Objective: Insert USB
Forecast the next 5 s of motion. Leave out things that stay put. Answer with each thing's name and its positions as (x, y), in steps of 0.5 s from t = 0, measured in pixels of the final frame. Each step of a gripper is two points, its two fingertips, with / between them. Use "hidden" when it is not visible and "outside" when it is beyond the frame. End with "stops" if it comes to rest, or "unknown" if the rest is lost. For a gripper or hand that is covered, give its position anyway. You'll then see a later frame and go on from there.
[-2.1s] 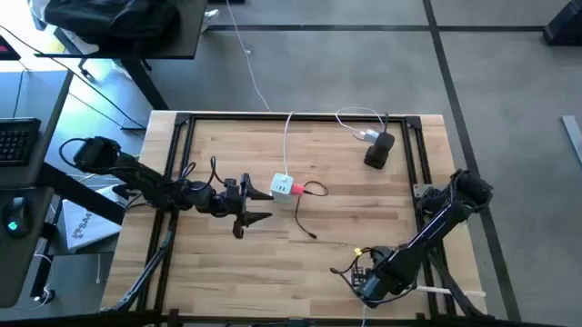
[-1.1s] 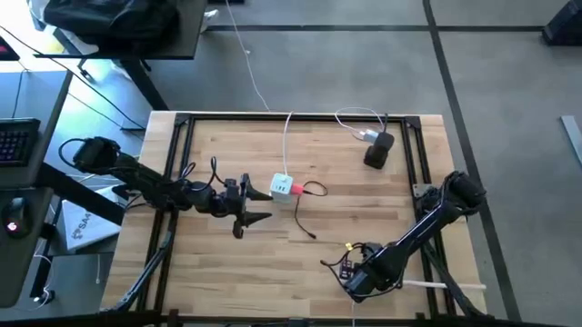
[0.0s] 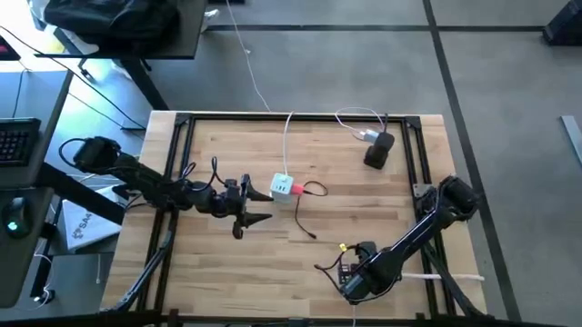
right gripper: (368, 274)/(373, 278) (369, 278)/(373, 281) (367, 284)/(373, 286) (366, 287)/(372, 289) (368, 282)/(374, 283) (371, 285)/(376, 286) (371, 286)/(378, 287) (369, 284)/(382, 285) (367, 275)/(384, 279) (365, 254)/(380, 263) (353, 227)/(362, 241)

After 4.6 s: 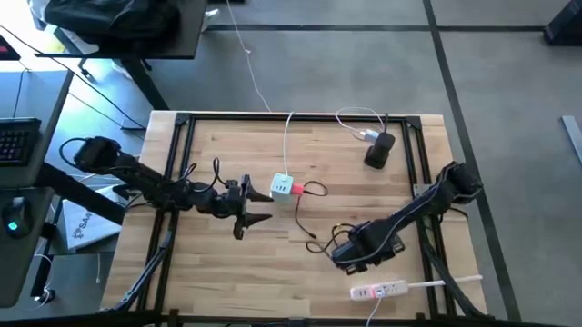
white USB plug with cable: (379, 292) (379, 292) (379, 292) (379, 292) (379, 292) (379, 292) (379, 292) (379, 292) (381, 293) (385, 294) (392, 294)
left gripper: (274, 200)/(273, 215) (275, 202)/(273, 217) (275, 202)/(273, 217) (275, 202)/(273, 217) (275, 202)/(273, 217) (275, 202)/(273, 217) (275, 202)/(273, 217) (275, 202)/(273, 217) (274, 200)/(272, 216) (268, 196)/(266, 213) (247, 184)/(246, 201)
right gripper: (365, 250)/(379, 260) (350, 221)/(358, 236) (344, 184)/(348, 201) (344, 160)/(345, 179) (356, 157)/(356, 175) (368, 161)/(368, 179) (364, 176)/(366, 194) (371, 177)/(373, 196) (370, 177)/(372, 194) (366, 179)/(366, 195) (366, 179)/(366, 195)

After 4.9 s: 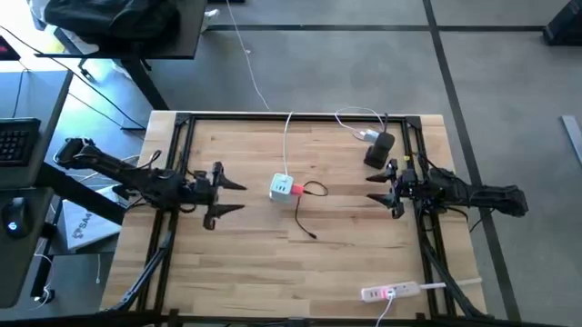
left gripper: (246, 188)/(245, 205) (248, 167)/(250, 183) (240, 163)/(243, 178) (232, 159)/(235, 173) (227, 159)/(231, 172) (229, 171)/(230, 187) stops

